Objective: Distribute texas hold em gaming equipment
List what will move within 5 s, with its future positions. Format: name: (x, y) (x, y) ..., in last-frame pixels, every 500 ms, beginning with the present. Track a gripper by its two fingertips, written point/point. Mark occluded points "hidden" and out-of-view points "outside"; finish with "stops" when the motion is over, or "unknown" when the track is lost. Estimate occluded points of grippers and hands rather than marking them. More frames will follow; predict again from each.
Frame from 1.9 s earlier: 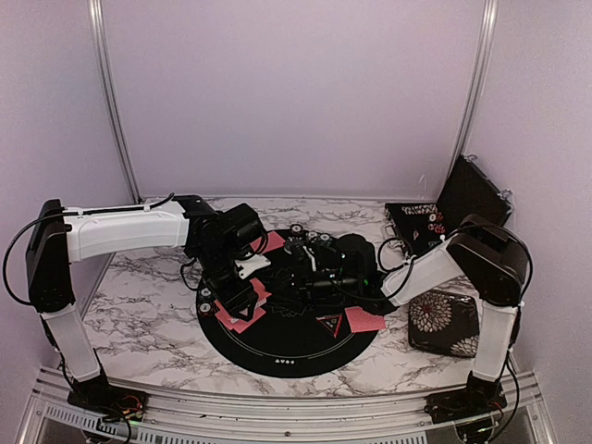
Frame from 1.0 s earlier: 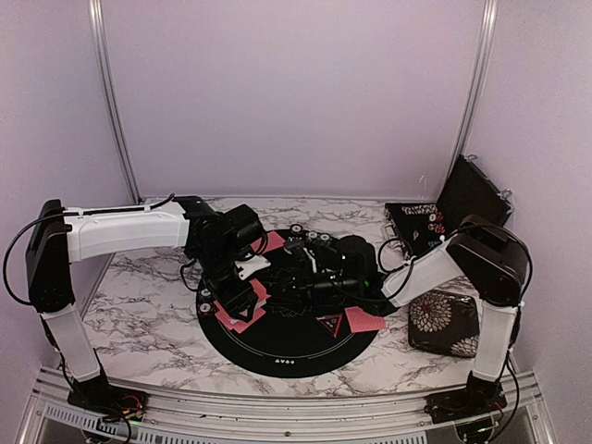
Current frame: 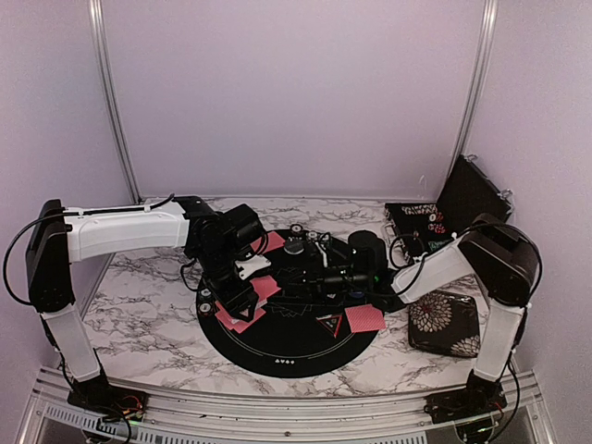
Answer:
red-backed clubs playing card: (263, 289) (271, 280) (276, 279) (290, 270) (309, 254) (318, 245) (315, 253) hidden hidden hidden hidden
right gripper: (277, 284)/(270, 298) (287, 274)/(289, 279) (293, 272)/(296, 277) (309, 263)/(310, 267) (324, 247)/(326, 251) (327, 239)/(329, 243) (319, 254)/(321, 258) (309, 267)/(313, 271) (305, 282)/(310, 286) (301, 290)/(307, 294) (301, 281)/(304, 289)

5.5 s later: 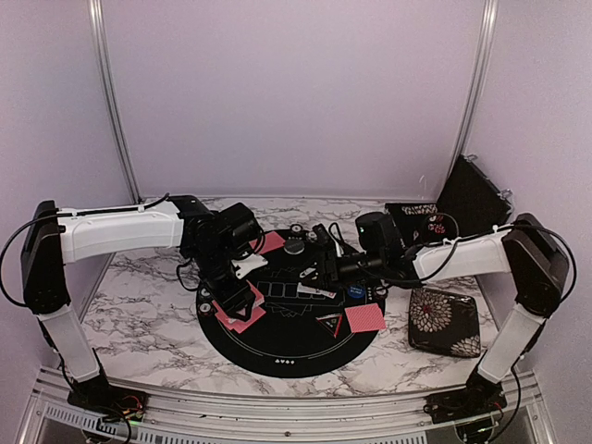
right gripper: (301, 273)/(301, 283) (278, 285)/(274, 297) (261, 289)/(263, 304) (255, 287)/(261, 304) (253, 288)/(256, 305) (252, 289)/(255, 306) (252, 290)/(256, 306) (254, 290)/(258, 305) (256, 290)/(260, 304) (259, 290)/(262, 303) (262, 290)/(263, 302)

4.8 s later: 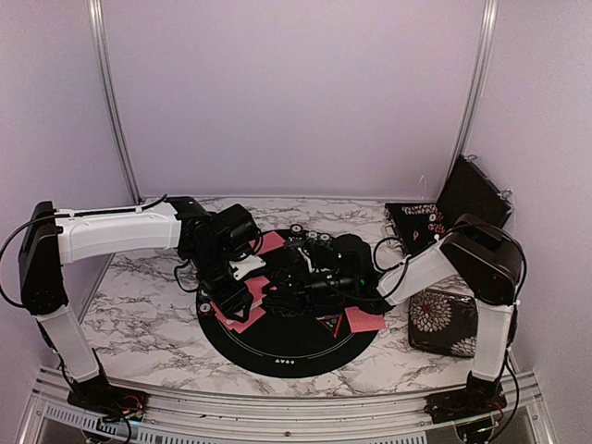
red-backed ten of hearts card: (253, 291) (254, 291) (256, 290) (265, 276) (286, 266) (296, 258) (297, 252) (291, 255) (287, 263) (282, 277) (286, 283)
right gripper: (262, 290)/(263, 302) (263, 289)/(263, 301) (265, 287)/(263, 300) (276, 275)/(276, 285) (297, 266)/(299, 271) (305, 260)/(308, 264) (305, 258)/(308, 263) (300, 265)/(304, 271) (296, 272)/(299, 278) (290, 286)/(294, 290) (295, 292)/(303, 298)

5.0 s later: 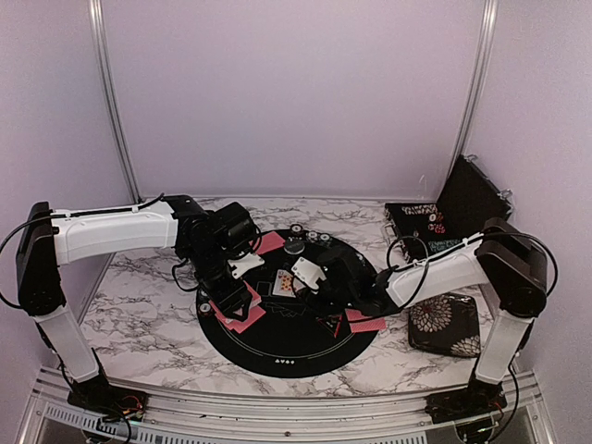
black and red triangular marker: (331, 323) (331, 323) (331, 323) (331, 323) (331, 323) (331, 323) (331, 323) (330, 324) (328, 324) (326, 312) (323, 278)
right gripper: (295, 292)/(303, 298) (300, 276)/(314, 291) (315, 294)/(327, 312) (317, 305)/(330, 324) (317, 313)/(330, 333) (318, 313)/(331, 333) (318, 314)/(329, 332) (318, 314)/(328, 333) (318, 313)/(328, 332) (316, 302)/(328, 320) (314, 269)/(324, 285)

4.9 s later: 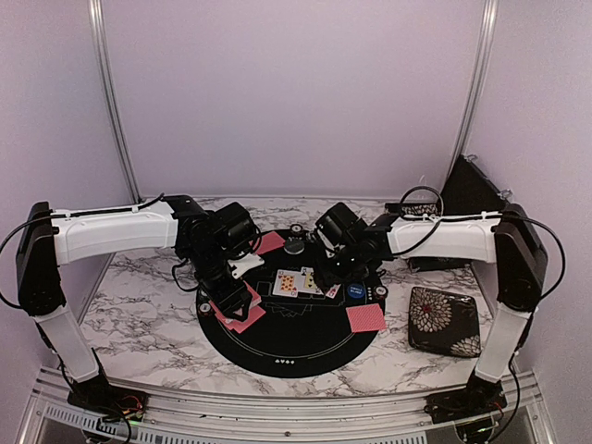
black and red triangular marker: (324, 285) (327, 264) (331, 260) (335, 258) (338, 258) (338, 262) stops
right gripper: (315, 276)/(326, 292) (318, 254)/(329, 271) (321, 249)/(331, 267) (325, 248)/(339, 264) (328, 250)/(345, 264) (328, 253)/(345, 267) stops

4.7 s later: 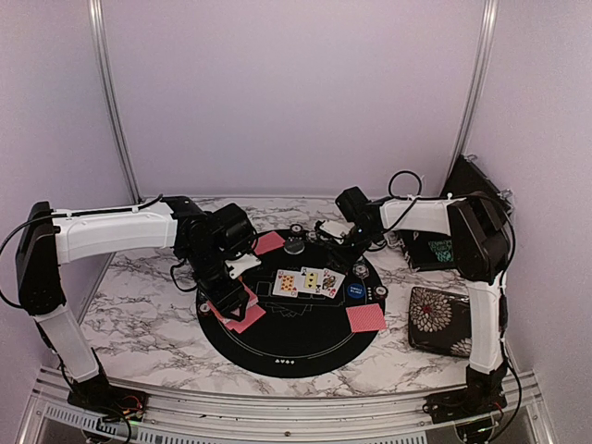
right gripper: (328, 257)/(347, 270) (327, 257)/(347, 271) (326, 255)/(347, 268) (323, 233)/(337, 248) (307, 253)/(314, 267) (284, 268)/(288, 281) (266, 277)/(271, 291) (252, 282)/(259, 297) (244, 280)/(254, 295) (241, 279)/(251, 295) (240, 280)/(248, 296)

